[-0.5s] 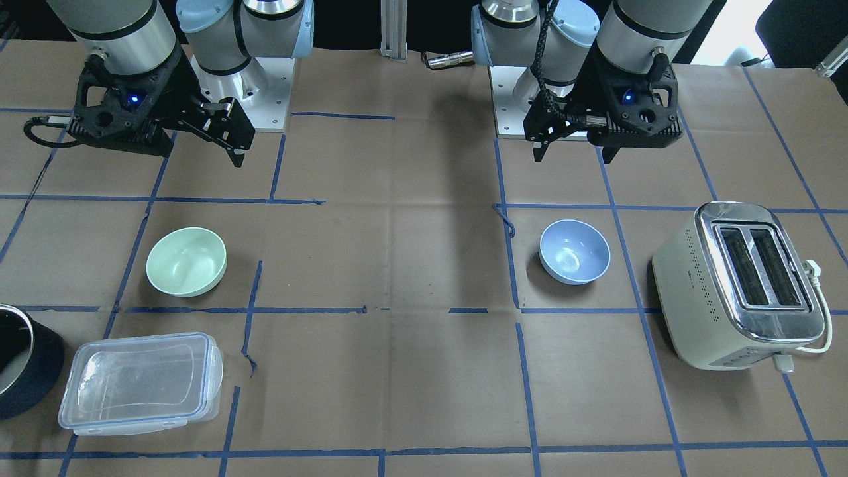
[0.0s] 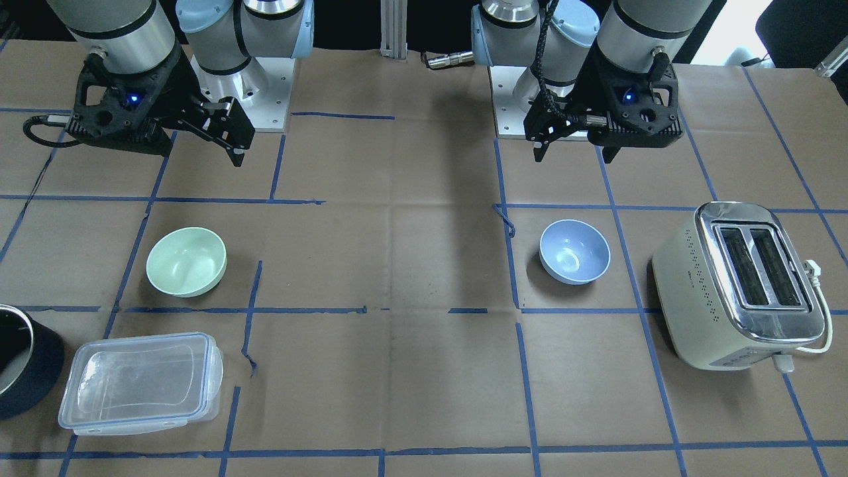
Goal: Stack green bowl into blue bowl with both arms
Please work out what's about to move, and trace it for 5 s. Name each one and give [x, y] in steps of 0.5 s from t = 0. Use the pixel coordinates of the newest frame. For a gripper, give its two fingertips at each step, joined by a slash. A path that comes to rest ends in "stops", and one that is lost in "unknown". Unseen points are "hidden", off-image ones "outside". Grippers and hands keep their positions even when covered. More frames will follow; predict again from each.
green bowl: [186, 261] [186, 261] [186, 261] [186, 261] [186, 261] [185, 261] [183, 260] [180, 258] [177, 256] [169, 237] [162, 217]
blue bowl: [574, 252] [574, 252] [574, 252] [574, 252] [574, 252] [569, 254] [544, 268] [518, 282] [492, 296] [452, 298] [412, 300]
robot's left gripper: [603, 158]/[540, 156] [603, 159]/[540, 157] [601, 160]/[539, 157] [589, 191]/[533, 184] [574, 223]/[528, 218] [562, 242]/[521, 238] [551, 249]/[531, 247] [534, 264]/[532, 264] [448, 286]/[446, 285] [370, 283]/[368, 282] [363, 282]/[350, 276]
robot's right gripper: [238, 161]/[173, 152] [228, 164]/[162, 156] [131, 170]/[66, 169] [120, 210]/[62, 206] [173, 253]/[121, 251] [192, 256]/[144, 255] [185, 257]/[145, 256] [166, 259]/[158, 259] [143, 254]/[140, 254] [135, 238]/[132, 238] [121, 209]/[118, 209]

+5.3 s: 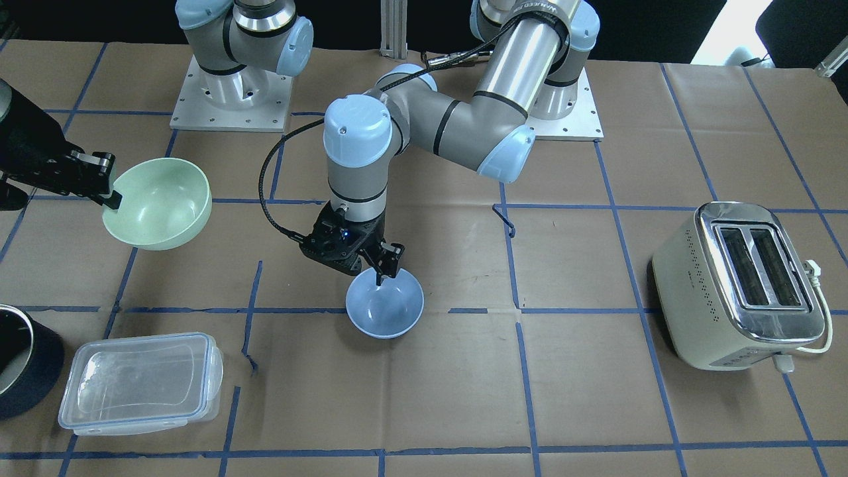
green bowl: [156, 204] [208, 226] [260, 249] [300, 264] [339, 278] [378, 293] [384, 297] stops
robot's left gripper: [386, 275]/[344, 258] [462, 219]/[407, 202] [546, 187]/[484, 177] [559, 179]/[498, 172] [559, 179]/[499, 172] [559, 180]/[497, 172] [557, 181]/[496, 173] [559, 180]/[497, 172] stops
robot's right gripper: [118, 203]/[115, 203] [126, 209]/[123, 209] [210, 241]/[207, 240] [323, 249]/[321, 249] [356, 271]/[354, 271] [350, 287]/[348, 287] [348, 288]/[345, 288] [357, 292]/[334, 288] [336, 270]/[281, 259] [250, 176]/[186, 164] [244, 128]/[181, 116]

